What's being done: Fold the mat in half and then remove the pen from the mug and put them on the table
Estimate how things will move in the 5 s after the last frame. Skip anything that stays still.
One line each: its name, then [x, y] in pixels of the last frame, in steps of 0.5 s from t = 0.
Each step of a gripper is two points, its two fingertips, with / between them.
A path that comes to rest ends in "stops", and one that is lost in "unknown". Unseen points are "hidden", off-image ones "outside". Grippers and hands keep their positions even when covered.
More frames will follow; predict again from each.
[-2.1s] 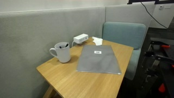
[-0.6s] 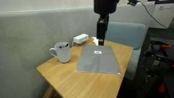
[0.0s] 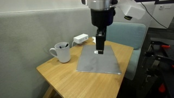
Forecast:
gray snowflake mat: [98, 59] [98, 59] [98, 59] [98, 59] [98, 59] [98, 58] [98, 56] [99, 55] [100, 53] [101, 52] [103, 50]
gripper: [102, 41]/[100, 53] [100, 55]/[100, 70] [98, 61]/[99, 75] [96, 64]/[96, 77] [94, 66]/[94, 75] [94, 63]/[93, 72] [94, 66]/[94, 68] [94, 67]/[94, 68] [95, 62]/[95, 62] [100, 56]/[100, 56] [101, 48]/[101, 48]

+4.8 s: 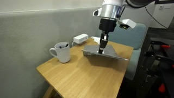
gray snowflake mat: [102, 52] [104, 48] [105, 47] [107, 45] [107, 45] [110, 42] [110, 43] [110, 45] [109, 46] [110, 46] [109, 48]
gripper: [100, 53]/[100, 53] [102, 43]/[102, 43] [102, 39]/[102, 39] [105, 38]/[105, 38] [104, 37]/[104, 37] [107, 29]/[107, 29] [108, 29]/[108, 28] [107, 35]/[107, 35] [107, 37]/[107, 37] [109, 36]/[108, 34] [108, 30]/[107, 29]

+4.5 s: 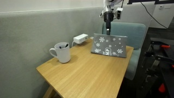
gray snowflake mat: [110, 46] [109, 47] [109, 49] stops
gripper: [109, 36]/[108, 35] [108, 30]/[108, 29] [99, 29]/[99, 31] [89, 30]/[89, 33] [80, 30]/[80, 35] [77, 33]/[77, 39] [74, 34]/[74, 40] [71, 35]/[70, 41] [68, 40]/[68, 44] [66, 43]/[66, 45] [66, 44]/[66, 44]

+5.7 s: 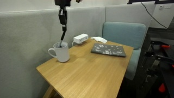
black and silver pen: [62, 39] [68, 33] [76, 30] [85, 32] [93, 40] [95, 47] [95, 56] [95, 58] stops
gripper: [64, 31]/[64, 31] [70, 22]/[70, 22] [79, 23]/[78, 24] [90, 24]/[90, 24] [96, 35]/[96, 36] [99, 43]/[99, 44] [99, 40]/[97, 46] [94, 34]/[91, 41] [80, 27]/[73, 28] [77, 24]/[68, 24] [78, 25]/[66, 23]

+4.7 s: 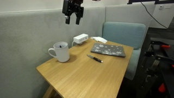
gripper: [77, 24]/[68, 24] [79, 26]/[67, 24] [79, 30]/[65, 29] [77, 33]/[62, 32] [75, 35]/[62, 34] [71, 38]/[60, 37] [65, 42]/[60, 42] [64, 44]/[60, 43] [65, 45]/[59, 45] [64, 47]/[59, 47] [65, 49]/[60, 49]

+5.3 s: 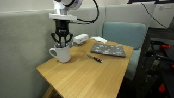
blue pen: [63, 53] [63, 53] [60, 43] [56, 34] [57, 33] [68, 34] [80, 36] [81, 37] [85, 39] [87, 43] [89, 48]
gripper: [65, 49]/[61, 49] [64, 49]/[62, 50] [59, 43]/[58, 43] [56, 31]/[55, 31] [57, 30]/[55, 29] [69, 32]/[67, 32] [81, 33]/[79, 33] [83, 34]/[81, 34] [88, 37]/[86, 37] [94, 46]/[92, 46] [93, 49]/[92, 50]

